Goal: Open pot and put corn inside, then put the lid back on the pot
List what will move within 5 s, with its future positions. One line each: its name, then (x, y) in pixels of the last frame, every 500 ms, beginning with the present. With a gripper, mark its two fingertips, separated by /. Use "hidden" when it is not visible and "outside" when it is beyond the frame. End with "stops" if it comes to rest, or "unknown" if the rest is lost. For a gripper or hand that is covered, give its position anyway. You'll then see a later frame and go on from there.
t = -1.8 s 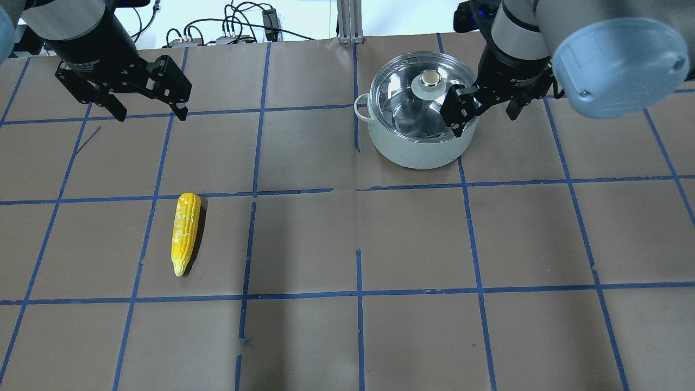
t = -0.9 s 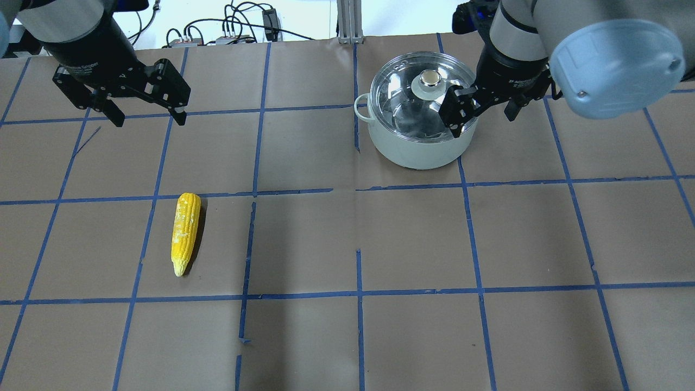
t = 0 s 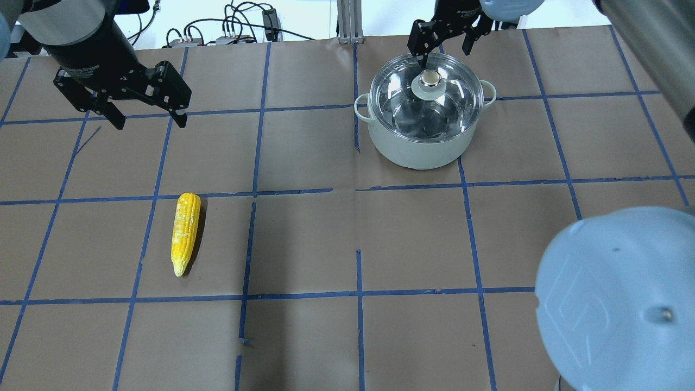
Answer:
glass pot lid: (425, 97) (425, 97) (425, 97) (425, 97) (425, 97) (426, 97) (439, 89) (458, 103) (475, 124) (479, 140) (482, 140)
robot's left gripper: (128, 128)/(184, 126) (129, 128)/(185, 126) (129, 127)/(185, 125) (129, 127)/(185, 125) (128, 127)/(185, 125) (127, 127)/(184, 125) (127, 127)/(184, 125) (132, 139)/(186, 138) (136, 181)/(178, 185) (157, 209)/(191, 217) (173, 216)/(201, 224)
robot's right gripper: (423, 66)/(464, 54) (415, 70)/(452, 59) (405, 80)/(441, 70) (408, 86)/(443, 76) (415, 94)/(443, 86) (421, 94)/(442, 88) (431, 85)/(453, 80) (462, 83)/(490, 77) (471, 124)/(499, 117) (474, 138)/(501, 132) (477, 138)/(504, 131)

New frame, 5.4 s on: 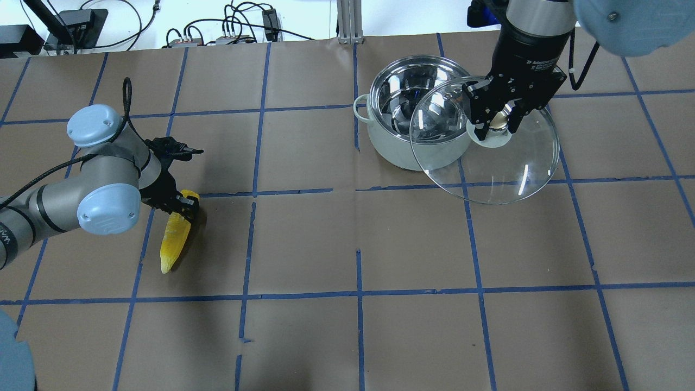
glass pot lid: (484, 140) (485, 139) (485, 138) (485, 140) (485, 144) (485, 148) (485, 146) (473, 117) (452, 98) (436, 99) (432, 94)
yellow corn cob: (178, 231) (230, 183) (283, 135) (328, 108) (368, 97) (405, 91) (418, 109) (415, 114) stops
robot's left gripper: (182, 216)/(196, 219) (206, 178)/(222, 179) (271, 118)/(282, 118) (339, 68)/(350, 66) (385, 59)/(396, 57) (390, 70)/(413, 68) (373, 66)/(412, 63) (317, 70)/(357, 68) (230, 91)/(275, 90) (157, 114)/(210, 113) (145, 119)/(200, 118)
robot's right gripper: (480, 137)/(507, 131) (481, 137)/(508, 132) (480, 134)/(508, 128) (480, 142)/(507, 136) (480, 145)/(507, 139) (480, 145)/(507, 140) (480, 144)/(507, 138) (469, 113)/(494, 107) (444, 97)/(467, 91) (432, 96)/(453, 91) (427, 92)/(448, 87)

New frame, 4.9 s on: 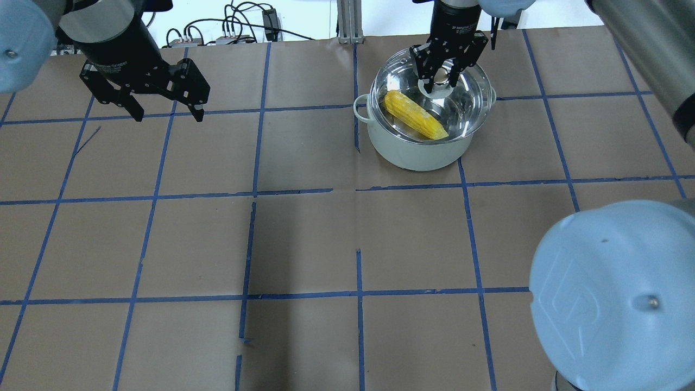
robot's left gripper: (146, 120)/(201, 119) (138, 114)/(194, 112) (132, 116)/(189, 115) (124, 116)/(181, 115) stops
robot's right gripper: (429, 92)/(450, 87) (422, 89)/(443, 83) (418, 87)/(439, 82) (418, 89)/(438, 84) (419, 90)/(439, 85) (420, 91)/(440, 85) (419, 92)/(439, 87) (418, 91)/(438, 86) (419, 91)/(440, 86) (421, 92)/(441, 86) (414, 87)/(445, 79)

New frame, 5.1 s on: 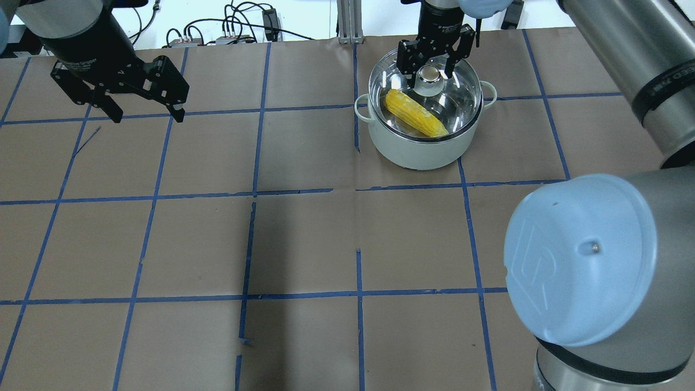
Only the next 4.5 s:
robot's right gripper: (412, 87)/(446, 78) (410, 78)/(445, 69) (387, 64)/(422, 53) (379, 72)/(413, 62) (383, 75)/(416, 65) (388, 83)/(420, 74) (389, 82)/(422, 72) (401, 62)/(437, 51) (432, 63)/(471, 53) (452, 84)/(491, 75)

